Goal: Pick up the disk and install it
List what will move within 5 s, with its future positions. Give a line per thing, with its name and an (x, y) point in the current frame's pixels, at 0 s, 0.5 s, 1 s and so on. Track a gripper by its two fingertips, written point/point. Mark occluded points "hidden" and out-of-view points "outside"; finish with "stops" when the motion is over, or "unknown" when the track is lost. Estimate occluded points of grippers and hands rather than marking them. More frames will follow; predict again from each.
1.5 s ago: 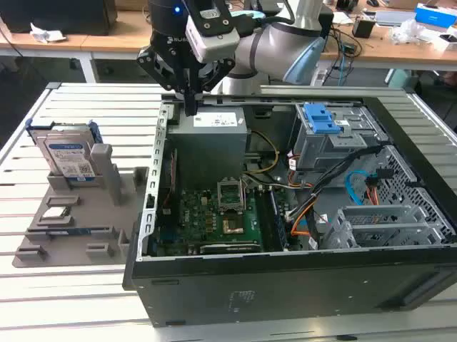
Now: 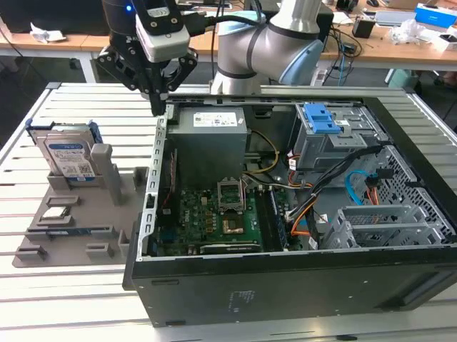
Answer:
black robot gripper: (156, 115)/(162, 115) (149, 115)/(156, 115) (143, 115)/(150, 115) (136, 115)/(142, 115) (128, 115)/(134, 115) (120, 115)/(126, 115) (113, 115)/(120, 115) (106, 115)/(113, 115) (99, 115)/(106, 115) (94, 115)/(100, 115) (87, 115)/(93, 115)

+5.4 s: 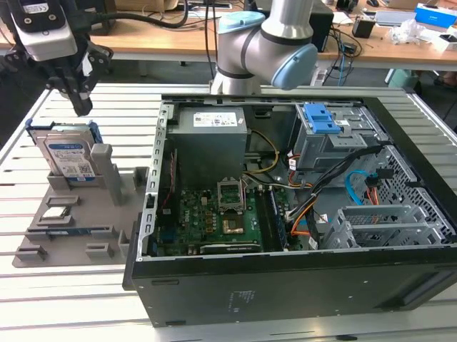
black robot gripper: (80, 115)/(86, 115) (73, 115)/(80, 115) (67, 115)/(74, 115) (61, 115)/(68, 115) (54, 115)/(60, 115) (47, 115)/(53, 115) (41, 115)/(47, 114) (34, 115)/(41, 114) (31, 114)/(38, 113) (25, 113)/(31, 113) (14, 113)/(20, 113)

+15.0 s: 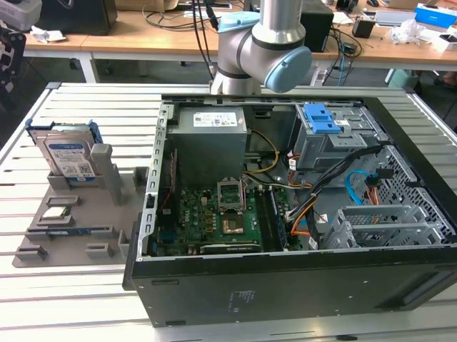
black robot gripper: (9, 111)/(14, 107) (9, 111)/(13, 107) (9, 111)/(13, 107) (9, 111)/(13, 107) (9, 111)/(13, 107) (9, 111)/(12, 106) (9, 111)/(12, 106) (8, 111)/(12, 106) (7, 111)/(11, 105) (4, 113)/(14, 100) (1, 114)/(16, 95)

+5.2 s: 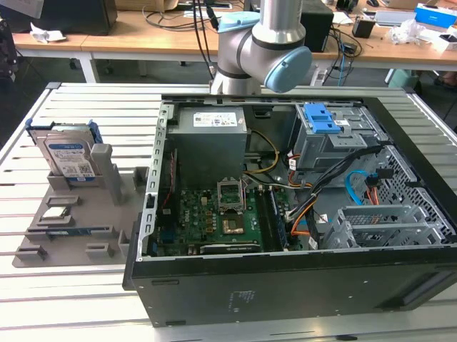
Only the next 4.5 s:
black robot gripper: (0, 115)/(16, 93) (0, 113)/(17, 91) (1, 108)/(20, 88) (2, 104)/(22, 85) (6, 105)/(25, 86) (10, 105)/(29, 87) (13, 106)/(32, 88) (17, 107)/(35, 89) (21, 110)/(38, 92) (28, 116)/(44, 98)

